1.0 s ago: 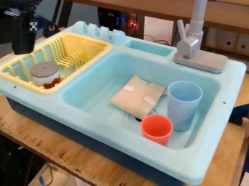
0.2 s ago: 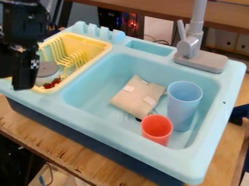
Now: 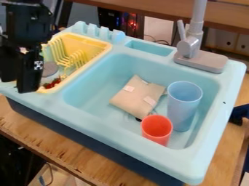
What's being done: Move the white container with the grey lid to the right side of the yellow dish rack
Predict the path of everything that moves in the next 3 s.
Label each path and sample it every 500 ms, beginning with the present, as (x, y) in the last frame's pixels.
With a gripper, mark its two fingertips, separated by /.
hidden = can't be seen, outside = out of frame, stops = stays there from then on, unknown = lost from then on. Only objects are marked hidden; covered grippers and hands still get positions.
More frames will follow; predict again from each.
white container with grey lid: (45, 75) hidden hidden hidden (70, 69) stops
black robot gripper: (28, 91)/(10, 80) (41, 89)/(24, 78) (49, 91)/(32, 81) (60, 89)/(44, 80) (81, 76)/(65, 71) (75, 72)/(58, 66) (66, 68)/(49, 61)

